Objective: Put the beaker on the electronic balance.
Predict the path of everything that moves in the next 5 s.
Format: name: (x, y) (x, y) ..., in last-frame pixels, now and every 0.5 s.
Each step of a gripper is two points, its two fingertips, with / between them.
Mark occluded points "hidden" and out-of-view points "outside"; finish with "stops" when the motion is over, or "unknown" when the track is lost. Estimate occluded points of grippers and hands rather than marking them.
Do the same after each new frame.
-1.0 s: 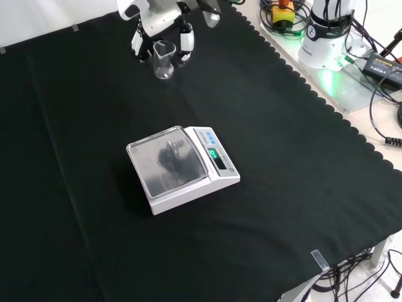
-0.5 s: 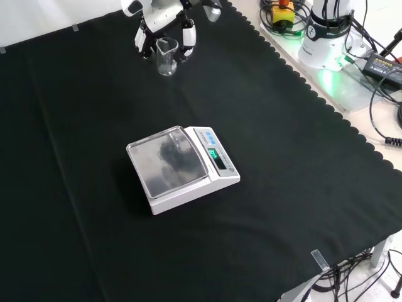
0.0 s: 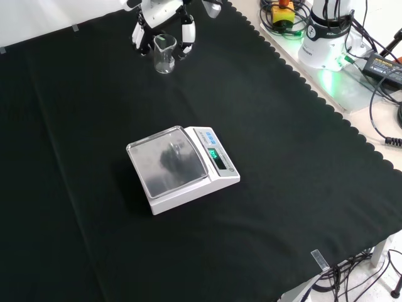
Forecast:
clear glass beaker: (165, 54) (160, 64) (161, 85) (161, 107) (161, 127) (161, 144) (163, 147) (166, 145) (169, 144) (165, 144) (171, 143)
black and white robot gripper: (146, 53)/(180, 58) (140, 62)/(177, 66) (141, 86)/(177, 87) (141, 110)/(178, 108) (143, 133)/(179, 127) (147, 154)/(173, 143) (150, 157)/(175, 147) (152, 155)/(177, 146) (156, 155)/(181, 146) (152, 156)/(178, 148) (157, 155)/(183, 147)

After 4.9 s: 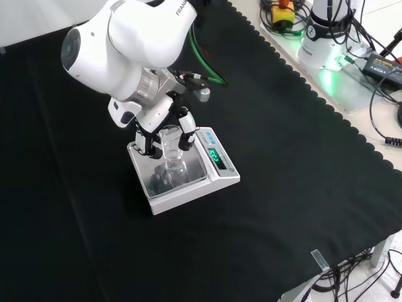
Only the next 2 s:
black and white robot gripper: (158, 155)/(183, 147) (156, 155)/(181, 147) (155, 156)/(180, 149) (153, 158)/(180, 153) (150, 160)/(185, 156)

